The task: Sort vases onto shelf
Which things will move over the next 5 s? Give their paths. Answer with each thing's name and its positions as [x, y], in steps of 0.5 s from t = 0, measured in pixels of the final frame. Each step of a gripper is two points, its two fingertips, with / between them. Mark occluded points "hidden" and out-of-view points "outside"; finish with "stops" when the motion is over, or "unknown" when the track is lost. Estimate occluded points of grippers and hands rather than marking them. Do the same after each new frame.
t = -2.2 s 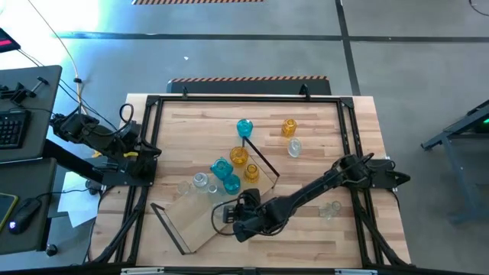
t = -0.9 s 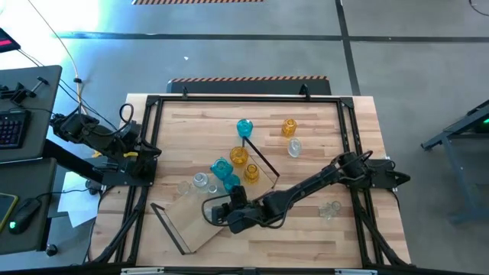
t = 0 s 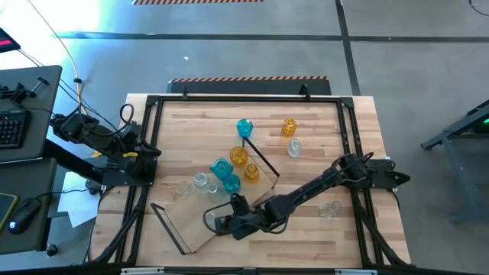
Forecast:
clear glass vase: [212, 220] [211, 218] [210, 217] [208, 216] [206, 215] [206, 215] [206, 214] [203, 208] [201, 205] stops
robot's right gripper: [219, 224]/[219, 224] [218, 227]/[218, 227] [213, 216]/[213, 216] [218, 221]/[218, 221] [213, 233]/[213, 233] [208, 232]/[208, 232] [212, 226]/[212, 226] [209, 219]/[209, 219] [206, 216]/[206, 216] [204, 214]/[204, 214] [201, 216]/[201, 216]

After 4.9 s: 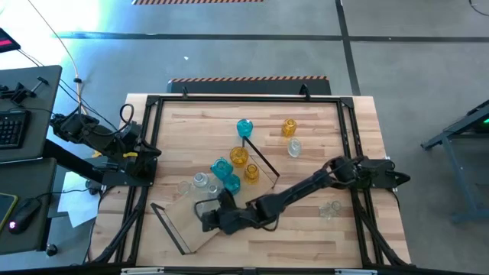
robot's left gripper: [162, 154]/[162, 154] [162, 154]/[162, 154] [162, 155]/[162, 155] [174, 153]/[174, 153] [182, 145]/[182, 145] [191, 143]/[191, 143] [192, 146]/[192, 146] [204, 140]/[204, 140] [212, 132]/[212, 132] [214, 120]/[214, 120] [193, 113]/[193, 113]
robot's right gripper: [200, 217]/[200, 217] [226, 198]/[226, 198] [259, 168]/[259, 168] [304, 110]/[304, 110] [351, 90]/[351, 90] [309, 97]/[309, 97] [340, 55]/[340, 55] [421, 61]/[421, 61] [356, 84]/[356, 84] [315, 114]/[315, 114] [296, 115]/[296, 115]

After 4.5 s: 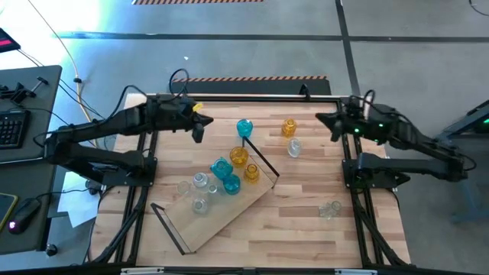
robot's left gripper: [214, 120]/[214, 120] [193, 113]/[193, 113] [187, 118]/[187, 118] stops
robot's right gripper: [315, 114]/[315, 114] [296, 115]/[296, 115] [289, 116]/[289, 116] [286, 117]/[286, 117] [292, 121]/[293, 120] [290, 124]/[294, 122] [289, 122]/[293, 120] [288, 123]/[293, 121] [291, 122]/[291, 122] [292, 112]/[292, 112] [299, 105]/[300, 105]

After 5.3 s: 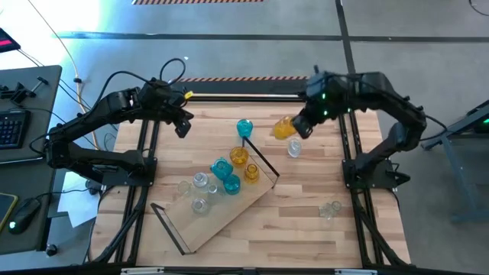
amber glass vase: [285, 128] [276, 152] [267, 176] [261, 191] [261, 192] hidden hidden hidden hidden [259, 186] [259, 185]
robot's left gripper: [193, 116]/[193, 116] [194, 115]/[194, 115] [194, 115]/[194, 115] [193, 123]/[193, 123] [180, 122]/[180, 122] [171, 119]/[171, 119] stops
robot's right gripper: [294, 120]/[294, 120] [272, 164]/[272, 164] [264, 181]/[264, 181] [264, 182]/[264, 182] [266, 178]/[266, 177] [263, 184]/[263, 184] [267, 181]/[268, 180] [266, 178]/[266, 178] [263, 181]/[263, 181] [264, 179]/[265, 179] [264, 181]/[267, 178]

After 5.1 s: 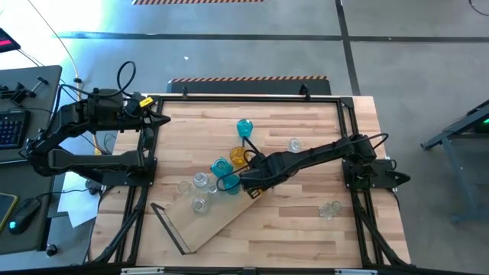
robot's left gripper: [172, 119]/[172, 119] [172, 120]/[172, 120] [172, 121]/[172, 121] [172, 121]/[172, 121] [172, 121]/[172, 121] [172, 121]/[172, 121] [172, 122]/[172, 122] [182, 123]/[182, 123] [202, 114]/[202, 114] [201, 105]/[201, 105] [199, 108]/[199, 108]
robot's right gripper: [264, 181]/[268, 178] [263, 177]/[267, 175] [262, 176]/[266, 173] [263, 174]/[267, 172] [260, 176]/[264, 173] [259, 172]/[263, 170] [250, 145]/[254, 143] [250, 118]/[254, 116] [254, 104]/[257, 101] [252, 109]/[255, 107] [257, 102]/[260, 100]

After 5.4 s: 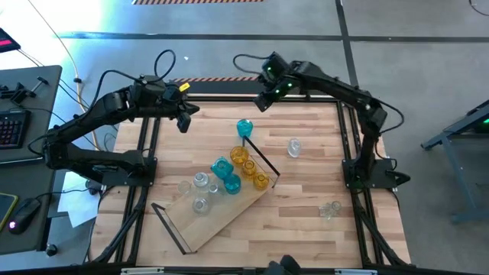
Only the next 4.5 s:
teal glass vase: [244, 128] [244, 128] [244, 128] [244, 128] [244, 128] [241, 130] [238, 133] [237, 135] stops
robot's right gripper: [258, 104]/[260, 102] [248, 119]/[251, 117] [257, 121]/[260, 118] [259, 114]/[261, 111] [249, 122]/[251, 120] [247, 124]/[249, 122] [240, 127]/[242, 124] [240, 127]/[242, 125] [236, 132]/[238, 129] [239, 130]/[239, 130]

